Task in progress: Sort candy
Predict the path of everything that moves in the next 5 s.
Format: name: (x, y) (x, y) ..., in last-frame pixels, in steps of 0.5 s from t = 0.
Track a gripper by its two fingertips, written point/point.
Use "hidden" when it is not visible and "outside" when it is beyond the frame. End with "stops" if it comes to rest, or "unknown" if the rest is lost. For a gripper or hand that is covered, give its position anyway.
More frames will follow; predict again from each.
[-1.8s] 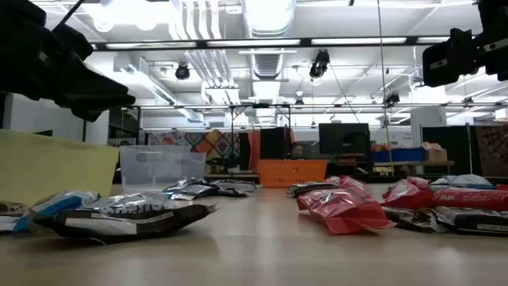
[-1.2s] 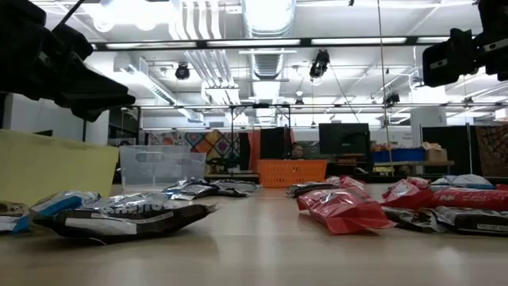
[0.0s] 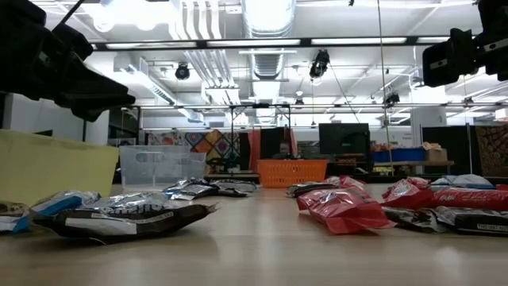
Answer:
red candy bar: (353, 186) (353, 186) (353, 186) (353, 186) (353, 186) (353, 186) (353, 186) (353, 186) (354, 188) (355, 184) (348, 158)
robot's left gripper: (132, 100)/(125, 93) (132, 100)/(125, 93) (132, 100)/(125, 93) (134, 38)/(127, 21) (134, 19)/(124, 0) (149, 52)/(143, 35) (153, 52)/(148, 35) (149, 33)/(144, 17) (150, 36)/(144, 20) (150, 37)/(145, 21) (152, 41)/(147, 26)
robot's right gripper: (500, 26)/(454, 46) (500, 26)/(454, 46) (500, 26)/(454, 46) outside/(437, 5) (387, 63)/(389, 82) (377, 99)/(389, 114) (362, 124)/(377, 136) (341, 142)/(360, 153) (346, 183)/(366, 187) (353, 191)/(358, 192) (347, 157)/(347, 158)

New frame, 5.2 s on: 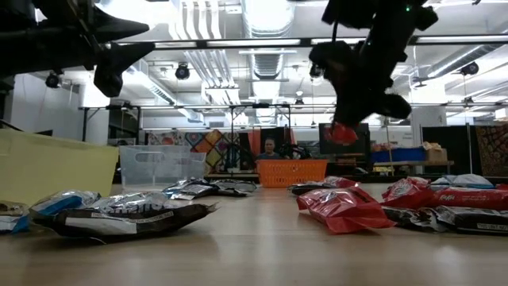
red candy bar: (341, 133) (302, 115) hidden hidden hidden hidden hidden hidden hidden hidden hidden
silver and blue candy bar: (233, 187) (233, 187) (233, 187) (233, 187) (233, 187) (233, 187) (233, 187) (233, 187) (237, 181) (243, 171) (181, 153)
robot's left gripper: (154, 46)/(149, 30) (155, 50)/(150, 34) (156, 53)/(152, 38) (161, 66)/(157, 51) (191, 71)/(189, 57) (219, 104)/(221, 99) (236, 152)/(242, 158) (233, 175)/(239, 182) (232, 182)/(234, 185) (243, 173)/(243, 173) (235, 83)/(235, 83)
robot's right gripper: (337, 133)/(337, 133) (298, 109)/(299, 109) (296, 135)/(301, 136) (284, 116)/(293, 120) (300, 104)/(306, 110) (329, 90)/(331, 98) (328, 91)/(330, 99) (326, 91)/(329, 99) (328, 94)/(330, 101) stops

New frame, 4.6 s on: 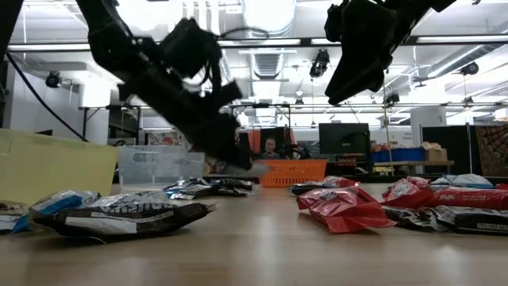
silver and blue candy bar: (244, 169) (166, 149) (88, 129) (39, 126) hidden hidden hidden hidden hidden hidden hidden
robot's left gripper: (250, 161)/(250, 161) (214, 67)/(214, 67) (49, 95)/(49, 95) (43, 127)/(42, 127) (53, 133)/(46, 130) (138, 59)/(129, 54) (167, 53)/(164, 52) stops
robot's right gripper: (329, 95)/(331, 102) (328, 95)/(331, 102) (327, 95)/(330, 102) (326, 94)/(329, 102) (325, 93)/(330, 103) (332, 123)/(342, 131) (389, 151)/(401, 152) (392, 151)/(404, 153) (372, 144)/(384, 149) (358, 142)/(367, 149) (396, 143)/(403, 147)

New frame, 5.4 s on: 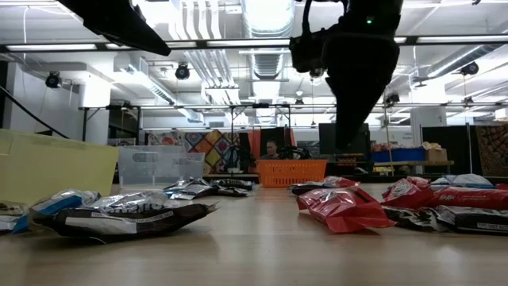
dark brown candy bar: (313, 189) (313, 189) (313, 189) (304, 177) (230, 96) (200, 51) (179, 78) (159, 105) (169, 136) (164, 171) (163, 180)
robot's left gripper: (167, 53)/(165, 50) (165, 58)/(163, 54) (165, 58)/(163, 54) (177, 48)/(175, 42) (171, 52)/(162, 41) (195, 47)/(184, 31) (199, 41)/(198, 39) (161, 104)/(161, 104) (169, 135)/(170, 134) (166, 151)/(167, 150) (170, 116)/(171, 112)
robot's right gripper: (342, 147)/(343, 146) (325, 176)/(326, 172) (333, 200)/(334, 197) (333, 190)/(333, 190) (234, 91)/(234, 92) (210, 55)/(210, 56) (214, 52)/(214, 64) (251, 85)/(261, 94) (252, 94)/(262, 101) (256, 100)/(266, 106) (285, 119)/(294, 126)

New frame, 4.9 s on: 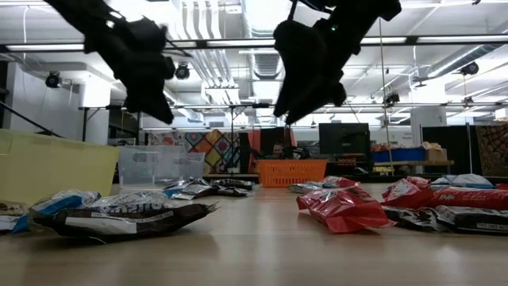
red candy bar: (341, 184) (341, 184) (341, 184) (336, 163) (331, 143) (317, 126) hidden hidden hidden hidden hidden
robot's left gripper: (169, 121)/(170, 118) (181, 77)/(180, 71) (186, 58)/(185, 51) (197, 73)/(197, 67) (201, 65)/(201, 60) (200, 68)/(200, 62) (200, 68)/(200, 63) (200, 69)/(200, 64) (200, 79)/(200, 74) (200, 135)/(205, 128) (185, 171)/(194, 173)
robot's right gripper: (280, 116)/(289, 123) (356, 149)/(365, 149) (336, 165)/(347, 164) (333, 183)/(344, 184) (341, 169)/(342, 169) (313, 109)/(313, 109) (307, 138)/(308, 138) (300, 140)/(307, 140) (290, 110)/(299, 112) (296, 98)/(305, 102) (297, 97)/(305, 100)

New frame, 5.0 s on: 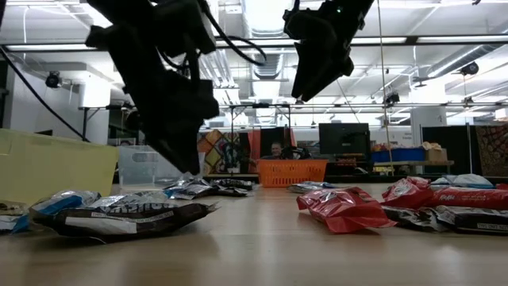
silver and blue candy bar: (187, 188) (185, 183) (184, 177) (142, 157) (79, 140) (41, 130) hidden hidden hidden hidden hidden
robot's left gripper: (185, 171)/(194, 173) (180, 188)/(189, 192) (187, 181)/(188, 181) (156, 109)/(156, 109) (39, 121)/(38, 120) (47, 134)/(41, 134) (54, 133)/(42, 134) (134, 93)/(124, 90) (153, 86)/(145, 84) stops
robot's right gripper: (297, 97)/(305, 100) (298, 99)/(306, 102) (298, 99)/(306, 102) (305, 109)/(312, 111) (299, 107)/(307, 110) (299, 107)/(307, 110) (300, 107)/(308, 111) (348, 119)/(358, 124) (437, 150)/(444, 147) (492, 128)/(504, 135) outside

